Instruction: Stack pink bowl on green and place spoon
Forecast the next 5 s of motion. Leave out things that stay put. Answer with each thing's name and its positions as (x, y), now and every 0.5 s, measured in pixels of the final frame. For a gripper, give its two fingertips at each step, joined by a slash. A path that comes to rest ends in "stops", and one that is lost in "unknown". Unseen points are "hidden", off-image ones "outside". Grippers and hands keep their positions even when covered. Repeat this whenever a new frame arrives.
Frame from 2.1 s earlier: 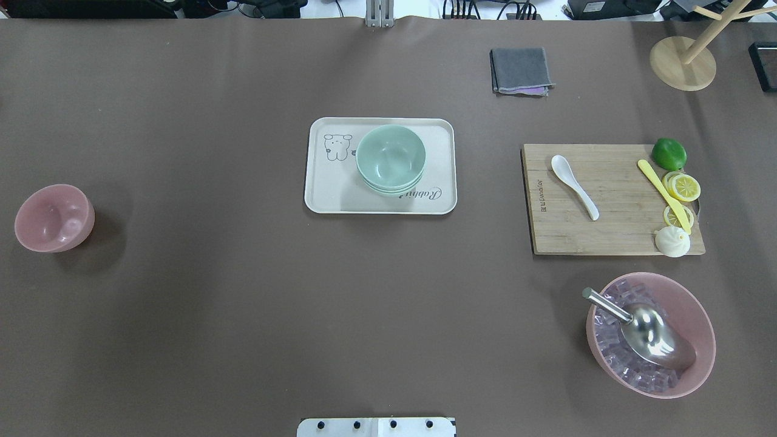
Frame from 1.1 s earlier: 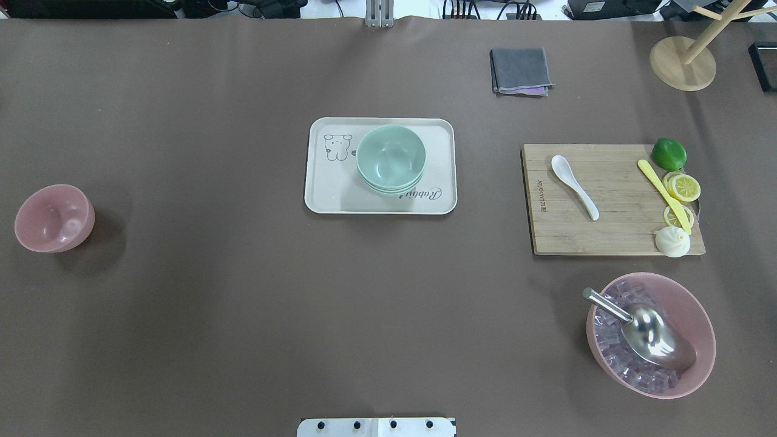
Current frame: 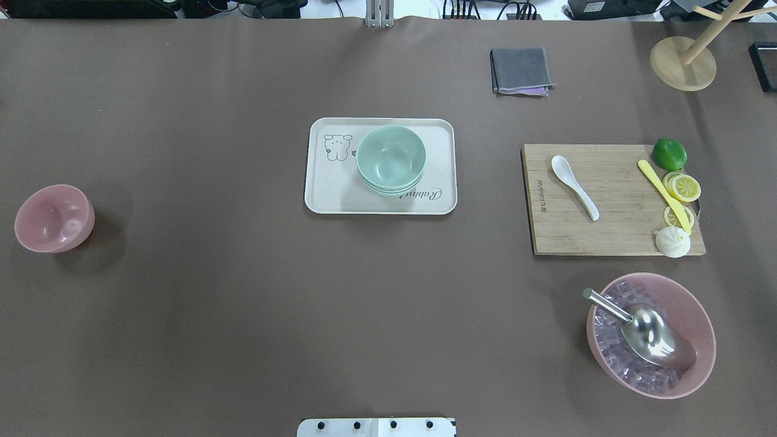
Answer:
small pink bowl: (55, 218) (55, 218) (55, 218) (54, 218) (53, 219) (53, 222) (99, 184) (195, 134) (303, 137) (394, 157) (394, 152)
robot's left gripper: outside outside outside/(4, 186) outside/(34, 223) (14, 229)/(41, 235) (40, 233)/(41, 233) (83, 200)/(84, 200) (183, 145)/(184, 145) (309, 168)/(310, 168) (360, 179)/(362, 178) (361, 172)/(363, 172)
robot's right gripper: outside outside outside outside outside outside (776, 163)/outside (765, 159)/outside (753, 154)/outside (746, 150)/outside (745, 150)/outside

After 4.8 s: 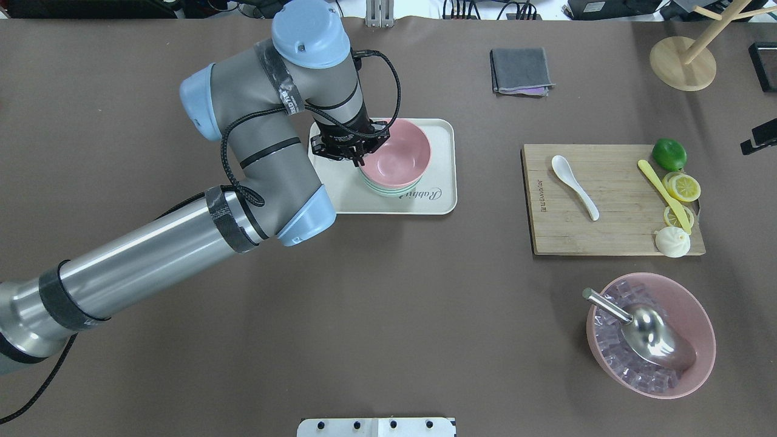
robot's left gripper: (362, 175)/(363, 175) (359, 171)/(361, 170) (361, 169)/(362, 169) (361, 170)/(368, 168) (348, 159)/(382, 152) (255, 129)/(295, 122) (80, 122)/(120, 127) outside/(15, 153) outside/(8, 158) stops
robot's right gripper: (745, 150)/outside (745, 150)/outside (745, 150)/outside (745, 150)/outside (743, 148)/outside (706, 136)/(749, 133) (630, 155)/(672, 142) (578, 186)/(615, 168) (569, 199)/(599, 182) (577, 203)/(599, 190) (577, 205)/(597, 194)

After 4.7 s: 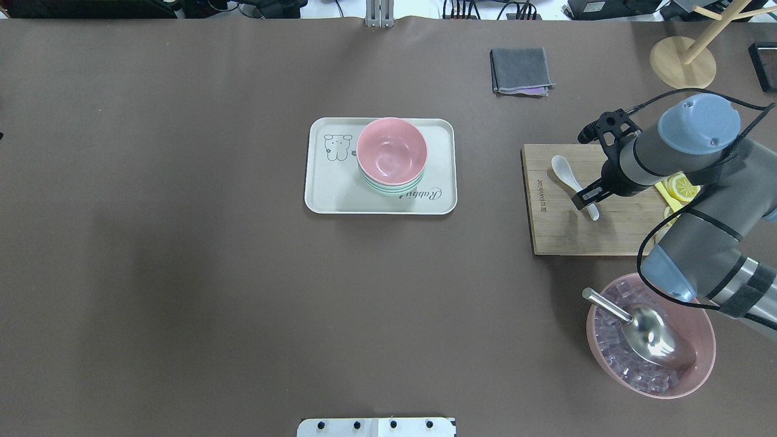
white ceramic spoon: (573, 185) (573, 185) (572, 185) (566, 179) (538, 148) (492, 136) (425, 148) (391, 158) (392, 166) stops
robot's right gripper: (577, 203)/(599, 192) (577, 205)/(596, 195) (578, 206)/(594, 198) (579, 203)/(586, 200) (555, 171)/(562, 168) (482, 146)/(491, 144) (397, 161)/(407, 161) (385, 167)/(395, 167) (391, 173)/(401, 173) (386, 175)/(407, 175) (388, 159)/(435, 159)

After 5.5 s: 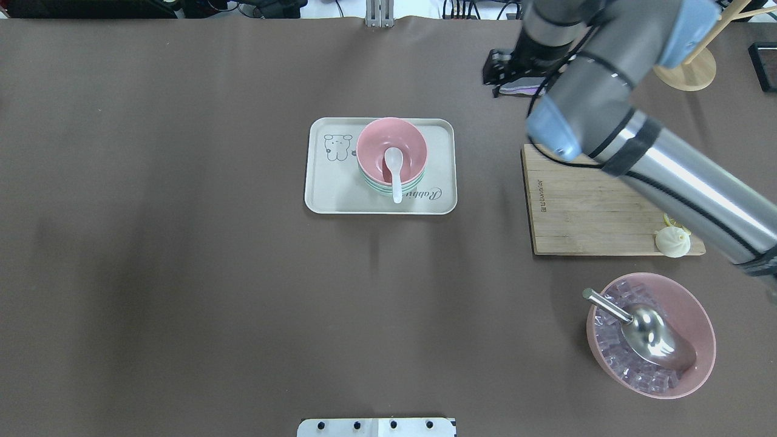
robot's right gripper: (517, 88)/(565, 88) (671, 77)/(720, 74) outside outside outside outside outside outside stops

